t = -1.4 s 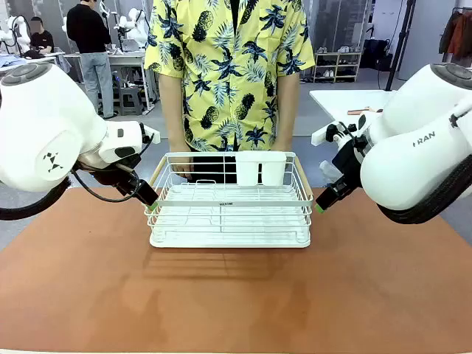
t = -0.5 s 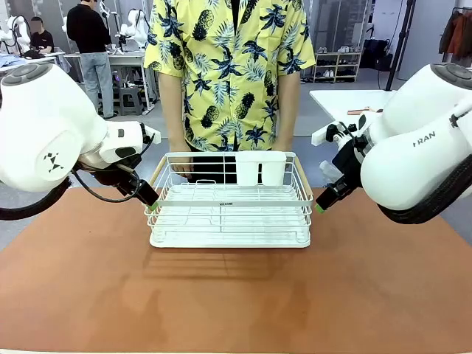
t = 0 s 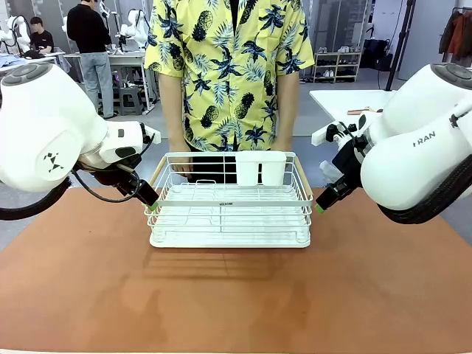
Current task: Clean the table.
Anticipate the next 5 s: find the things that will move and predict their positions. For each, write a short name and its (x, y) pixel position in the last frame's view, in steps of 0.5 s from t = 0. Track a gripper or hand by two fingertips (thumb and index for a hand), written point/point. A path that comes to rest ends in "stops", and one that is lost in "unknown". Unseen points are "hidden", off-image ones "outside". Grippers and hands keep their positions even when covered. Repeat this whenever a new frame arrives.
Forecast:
hand on the left: (192, 170)/(189, 178) (192, 170)/(189, 178) (192, 170)/(189, 178) (192, 170)/(190, 178) (193, 170)/(191, 178) (191, 170)/(188, 178) (189, 173)/(185, 181) (201, 175)/(195, 182) (237, 166)/(230, 174) (270, 150)/(264, 158) (268, 150)/(261, 158)
hand on the right: (272, 160)/(275, 170) (272, 160)/(275, 170) (272, 160)/(275, 170) (272, 160)/(275, 170) (272, 160)/(275, 170) (270, 160)/(273, 170) (265, 155)/(268, 165) (263, 143)/(267, 151) (285, 127)/(291, 130) (333, 105)/(340, 104) (351, 110)/(358, 109)
robot's left gripper: (152, 206)/(127, 191) (156, 197)/(130, 185) (106, 130)/(94, 146) outside outside outside outside stops
robot's right gripper: (345, 193)/(320, 208) (333, 193)/(307, 202) (365, 152)/(349, 134) (452, 144)/(453, 106) outside stops

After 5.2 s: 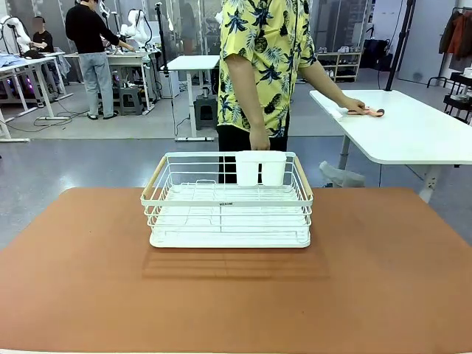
pink-handled lint roller: (367, 112) (328, 107) (289, 101) (259, 98) (281, 103) (347, 108) (370, 127) (371, 122) (369, 124) stops
hand on the left: (267, 150)/(260, 158) (263, 131)/(258, 138) (260, 112)/(256, 119) (258, 98)/(254, 104) (256, 110)/(252, 117) (229, 146)/(224, 155) (201, 161)/(200, 171) (209, 162)/(208, 173) (202, 163)/(201, 173) (197, 165)/(195, 174) (196, 166)/(194, 175)
hand on the right: (358, 111)/(366, 111) (327, 102)/(333, 105) (296, 93)/(299, 98) (270, 89)/(271, 96) (283, 98)/(279, 108) (346, 102)/(343, 112) (372, 118)/(380, 123) (372, 113)/(380, 119) (370, 114)/(378, 120) stops
robot's right gripper: outside outside outside outside outside outside outside outside outside (452, 129)/(435, 89) (419, 142)/(405, 102)

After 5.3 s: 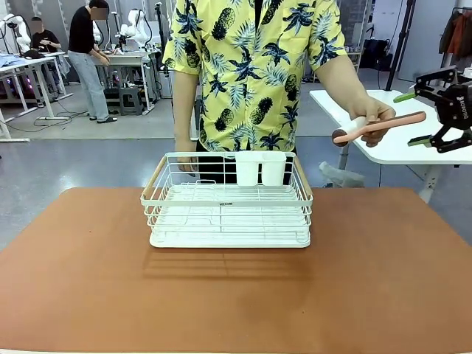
white wire dish rack: (229, 202) (229, 202) (229, 202) (229, 202) (229, 202) (229, 202) (229, 202) (229, 202) (229, 188) (229, 164) (230, 143)
hand on the left: (195, 166)/(194, 176) (197, 165)/(195, 175) (196, 167)/(195, 176) (196, 167)/(194, 177) (195, 168)/(194, 177) (188, 169)/(187, 179) (176, 171)/(171, 184) (163, 173)/(155, 188) (159, 161)/(150, 177) (161, 140)/(153, 155) (164, 123)/(157, 137)
hand on the right: (372, 119)/(380, 125) (376, 122)/(384, 127) (375, 122)/(384, 128) (387, 116)/(386, 131) (371, 133)/(367, 148) (331, 164)/(334, 174) (319, 167)/(324, 180) (307, 170)/(314, 186) (300, 159)/(309, 176) (296, 140)/(307, 156) (294, 123)/(304, 138)
robot's right gripper: (409, 142)/(396, 102) (397, 138)/(390, 111) (390, 130)/(388, 122) stops

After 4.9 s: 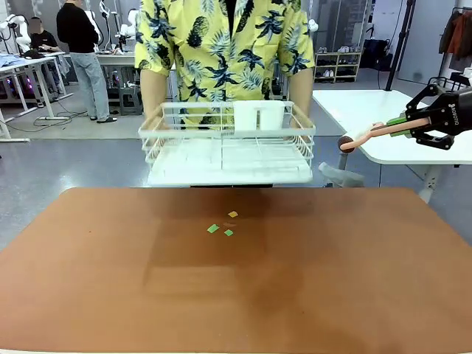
white wire dish rack: (229, 145) (234, 136) (240, 127) (246, 118) (239, 118) (232, 118) (226, 117) (227, 118) stops
pink-handled lint roller: (377, 134) (373, 139) (369, 143) (364, 148) (349, 162) (336, 175) (333, 177) (313, 194) (296, 209) (284, 216) (253, 217)
yellow paper scrap: (233, 214) (233, 214) (233, 214) (233, 214) (233, 214) (233, 214) (233, 214) (233, 214) (233, 214) (230, 214) (213, 213)
hand on the left: (162, 124)/(155, 138) (173, 118)/(166, 131) (184, 111)/(177, 125) (195, 105)/(189, 118) (189, 105)/(183, 119) (183, 105)/(178, 119) (176, 105)/(170, 119) stops
hand on the right: (294, 124)/(305, 139) (295, 119)/(304, 134) (296, 114)/(304, 128) (298, 109)/(303, 122) (291, 108)/(297, 121) (285, 107)/(290, 120) (280, 107)/(285, 120) stops
robot's right gripper: (392, 133)/(389, 124) (392, 133)/(389, 124) (392, 133)/(389, 124) (382, 142)/(378, 134) (355, 158)/(349, 154) (350, 162)/(344, 158) (346, 166)/(340, 161) (318, 192)/(312, 187) (308, 200)/(304, 195) (301, 210)/(296, 205) (291, 210)/(287, 206)

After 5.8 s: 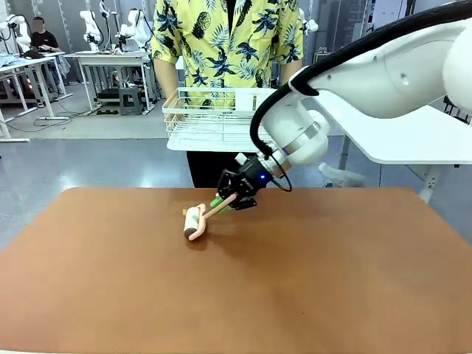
white wire dish rack: (227, 121) (226, 122) (226, 122) (228, 122) (227, 121) (223, 123) (219, 126) (220, 151) (228, 188) (231, 202) (231, 204)
pink-handled lint roller: (204, 218) (190, 219) (207, 199) (285, 187) (382, 180) (400, 181) stops
larger green paper scrap: (196, 219) hidden (191, 204) (268, 196) (364, 191) (382, 192) stops
hand on the left: (178, 108)/(173, 122) (177, 109)/(172, 123) (177, 109)/(172, 123) (178, 108)/(172, 122) (176, 108)/(170, 122) (171, 108)/(165, 124) (166, 109)/(159, 125) (158, 131)/(151, 146) (158, 163)/(150, 180) (159, 170)/(150, 184) (162, 166)/(154, 177)
hand on the right: (282, 109)/(287, 122) (282, 110)/(287, 123) (282, 110)/(287, 123) (284, 109)/(291, 122) (284, 109)/(291, 123) (280, 110)/(288, 125) (276, 111)/(284, 128) (280, 131)/(285, 146) (297, 163)/(298, 179) (305, 171)/(313, 185) (303, 168)/(311, 181)
robot's right gripper: (216, 212)/(211, 208) (202, 212)/(197, 208) (220, 191)/(215, 186) (299, 176)/(293, 172) (401, 163)/(393, 161) (414, 167)/(405, 166) stops

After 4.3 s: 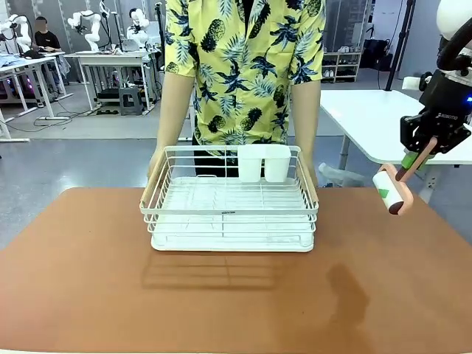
pink-handled lint roller: (400, 182) (400, 182) (401, 181) (401, 180) (400, 172) (370, 174) (367, 187) (365, 202) (364, 204) (364, 206) (364, 208)
larger green paper scrap: (383, 193) (383, 193) (383, 192) (383, 192) (382, 182) hidden hidden hidden hidden hidden hidden
hand on the left: (159, 172)/(150, 187) (159, 168)/(150, 179) (171, 166)/(163, 176) (185, 165)/(180, 174) (177, 161)/(173, 170) (164, 165)/(157, 173) (178, 165)/(174, 174) (193, 165)/(190, 173) stops
hand on the right: (305, 172)/(313, 187) (305, 169)/(313, 182) (298, 166)/(304, 178) (289, 163)/(294, 174) (268, 160)/(271, 170) (246, 159)/(250, 170) (262, 160)/(266, 170) (272, 160)/(275, 170) stops
robot's right gripper: (415, 168)/(406, 166) (415, 168)/(406, 166) (415, 168)/(406, 167) (415, 168)/(406, 166) (414, 160)/(404, 157) (381, 164)/(376, 159) (375, 182)/(371, 176) (373, 198)/(370, 192) (376, 203)/(369, 186) (382, 207)/(372, 182) (385, 212)/(374, 186)

